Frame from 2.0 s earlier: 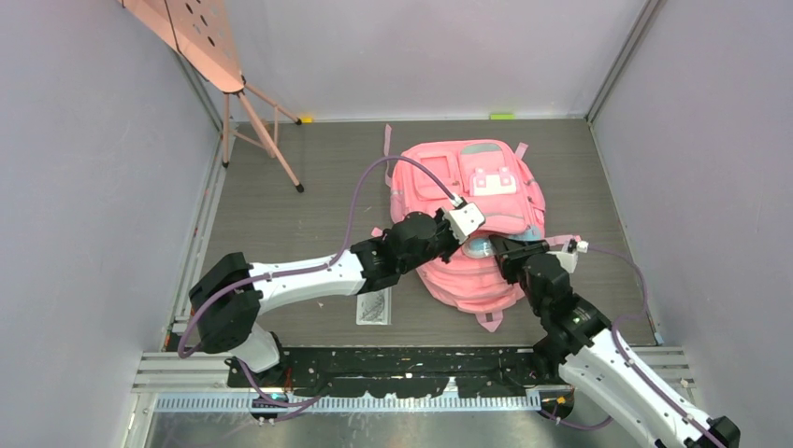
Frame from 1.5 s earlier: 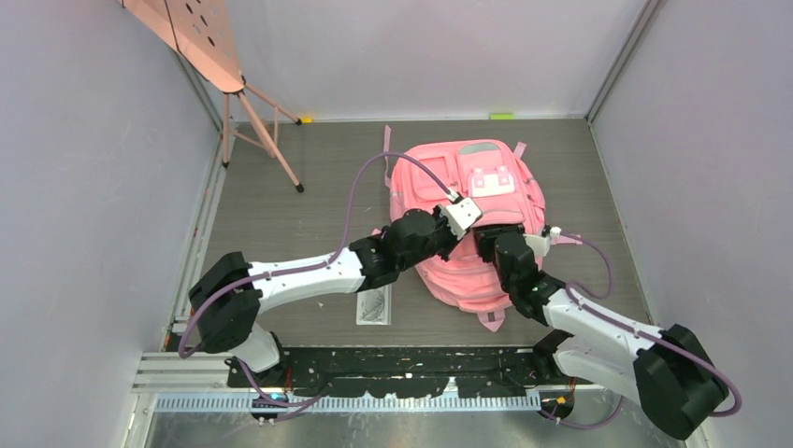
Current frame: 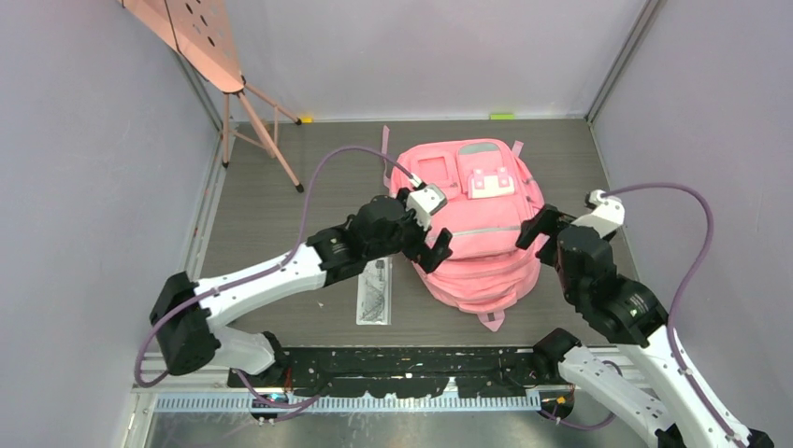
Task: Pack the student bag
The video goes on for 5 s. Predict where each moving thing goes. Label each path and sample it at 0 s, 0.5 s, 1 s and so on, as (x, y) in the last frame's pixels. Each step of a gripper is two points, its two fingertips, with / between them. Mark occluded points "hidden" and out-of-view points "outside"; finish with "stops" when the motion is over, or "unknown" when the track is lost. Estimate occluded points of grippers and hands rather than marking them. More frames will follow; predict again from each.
clear ruler set packet: (373, 291) (373, 291) (373, 291) (373, 291) (372, 292) (373, 272) (375, 238) (395, 235) (384, 252) (379, 239) (378, 226)
robot's left gripper: (426, 223)/(453, 252) (335, 256)/(367, 265) (297, 249)/(332, 246) (301, 256)/(335, 251) (306, 258)/(339, 253) (328, 250)/(356, 251) (342, 219)/(363, 238) (371, 222)/(380, 247) (393, 247)/(393, 250) (392, 237)/(392, 238) (391, 216)/(391, 217)
robot's right gripper: (523, 223)/(563, 237) (411, 244)/(439, 230) (366, 258)/(382, 246) (372, 260)/(382, 250) (372, 257)/(372, 257) (372, 227)/(373, 227) (390, 212)/(390, 212) (393, 221)/(393, 221) (392, 219)/(392, 219) (395, 226)/(412, 202) (382, 245)/(388, 233)

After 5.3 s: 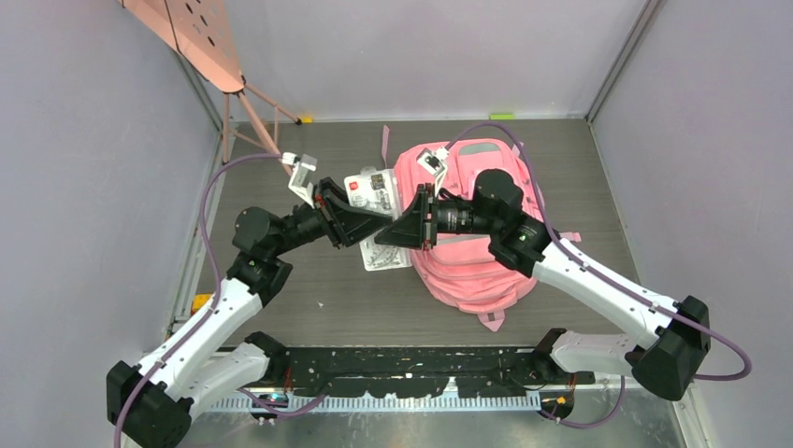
pink backpack: (467, 225) (467, 225) (467, 225) (467, 225) (467, 225) (467, 225) (467, 225) (466, 224) (466, 223) (465, 221) (457, 213)
clear ruler set packet: (378, 219) (488, 186) (558, 192) (560, 202) (557, 207) (555, 211) (550, 232) (530, 255) (504, 250) (504, 224) (497, 204)
robot's left gripper: (390, 210)/(392, 217) (408, 226)/(429, 252) (463, 237)/(480, 273) (463, 224)/(483, 257) (470, 223)/(487, 259) (466, 212)/(484, 248) (473, 221)/(477, 230) (477, 218)/(478, 219) (479, 225)/(480, 226) (481, 214)/(482, 216) (475, 203)/(477, 205)
robot's right gripper: (378, 237)/(378, 236) (476, 195)/(479, 196) (552, 207)/(555, 208) (552, 218)/(555, 219) (551, 222)/(555, 223) (547, 225)/(550, 226) (545, 249)/(548, 251) (514, 269)/(516, 271) (487, 255)/(488, 257) (487, 221)/(487, 223) (477, 200)/(478, 201)

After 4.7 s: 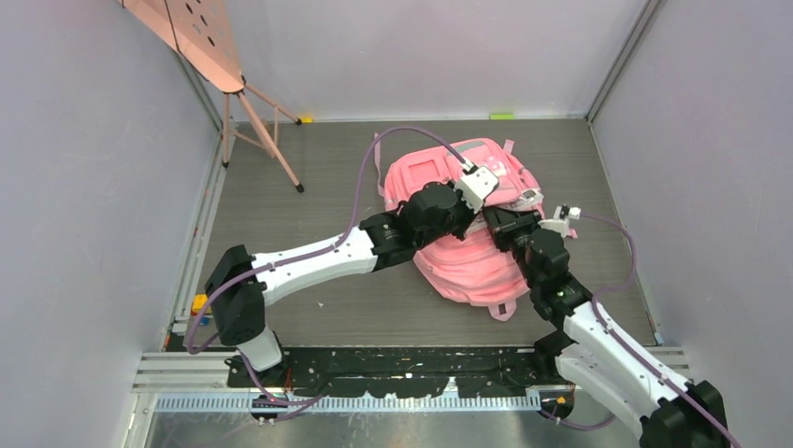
pink backpack: (465, 219) (450, 207) stops
clear ruler set packet: (506, 210) (490, 198) (479, 211) hidden hidden hidden hidden hidden hidden hidden hidden
robot's left gripper: (480, 209)/(482, 210) (469, 200)/(471, 201) (467, 199)/(468, 200) (468, 206)/(469, 207) (464, 210)/(466, 212) (463, 208)/(464, 209) (455, 220)/(474, 233) (406, 219)/(432, 240) (393, 230)/(408, 239) (401, 233)/(412, 240) (405, 233)/(417, 241)
robot's right gripper: (484, 207)/(484, 208) (469, 191)/(470, 193) (474, 195)/(487, 214) (490, 218)/(492, 221) (476, 194)/(477, 195) (475, 196)/(492, 210) (501, 223)/(528, 241) (518, 221)/(549, 239) (485, 219)/(512, 234) (479, 219)/(501, 233) (476, 219)/(496, 233)

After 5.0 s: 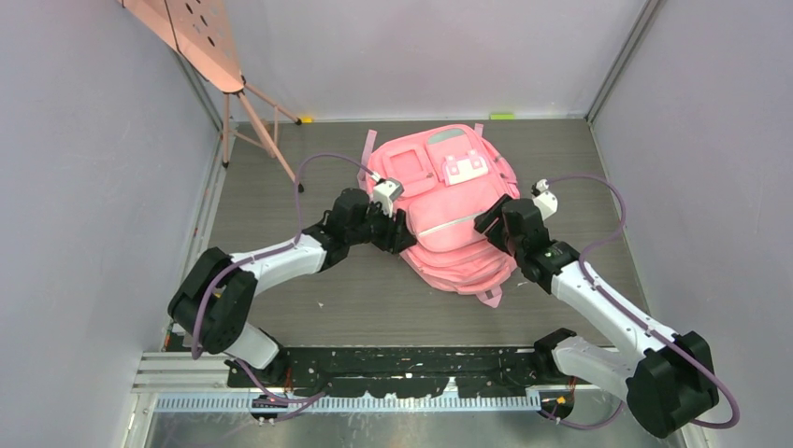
robot's left gripper: (406, 234)/(417, 241) (417, 242)/(419, 244) (420, 253)/(421, 255) (447, 265)/(449, 266) (454, 261)/(468, 267) (407, 238)/(436, 244) (402, 248)/(423, 247) (408, 255)/(426, 252) (412, 248)/(413, 248) (372, 233)/(373, 233) (365, 260)/(383, 255)
robot's right gripper: (477, 219)/(495, 233) (485, 222)/(488, 225) (487, 221)/(490, 224) (489, 220)/(492, 223) (494, 219)/(498, 223) (490, 238)/(510, 250) (453, 268)/(472, 274) (448, 264)/(457, 266) (461, 260)/(461, 260) (481, 246)/(482, 246) (474, 252)/(475, 252)

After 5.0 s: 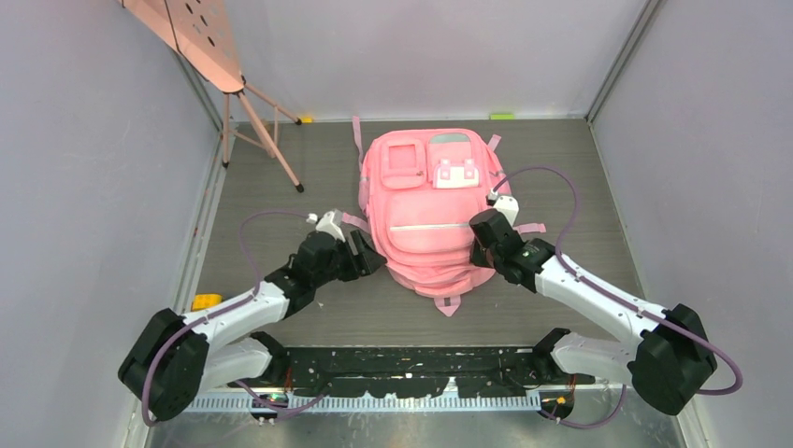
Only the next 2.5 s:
pink backpack: (434, 210) (434, 210) (429, 211) (417, 213) stops
robot's left gripper: (366, 263)/(384, 257) (379, 271)/(396, 265) (379, 258)/(380, 258) (354, 260)/(355, 259) (333, 261)/(358, 257) (292, 233)/(325, 224)
robot's right gripper: (474, 252)/(475, 252) (473, 252)/(474, 252) (481, 246)/(482, 246) (469, 239)/(470, 239) (470, 226)/(498, 225) (508, 205)/(546, 216)

